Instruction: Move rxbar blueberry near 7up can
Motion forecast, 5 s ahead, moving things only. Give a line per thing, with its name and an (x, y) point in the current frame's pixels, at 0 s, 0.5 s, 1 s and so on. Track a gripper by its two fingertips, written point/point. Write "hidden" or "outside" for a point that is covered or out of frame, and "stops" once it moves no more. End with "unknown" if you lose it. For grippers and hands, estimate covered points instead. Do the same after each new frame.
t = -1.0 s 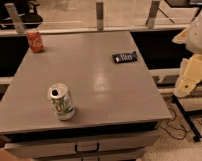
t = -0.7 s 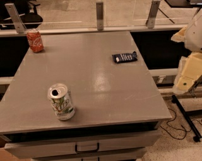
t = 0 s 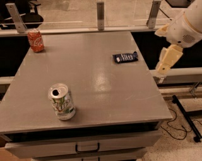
dark blue rxbar blueberry bar: (125, 58) (125, 58) (125, 58) (125, 58) (125, 58) (124, 56) (124, 52) (124, 38) (116, 40) (100, 52) (90, 65)
robot gripper: (159, 75)/(156, 33) (140, 70)/(142, 36) (128, 68)/(133, 42) (125, 65)/(129, 47) (122, 62)/(125, 52) (122, 59)/(124, 52) (122, 55)/(124, 48) (123, 43)/(125, 32) (114, 45)/(116, 33) (101, 57)/(101, 46) (92, 70)/(91, 58)

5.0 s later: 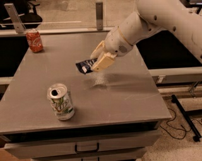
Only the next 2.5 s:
dark blue rxbar blueberry bar: (90, 65) (87, 74) (86, 83) (85, 88) (86, 93) (87, 97)
robot gripper: (92, 70)/(91, 58) (91, 79)/(89, 67) (91, 87)/(87, 75) (90, 92)/(86, 80) (93, 100)/(85, 78) (96, 105)/(83, 74)

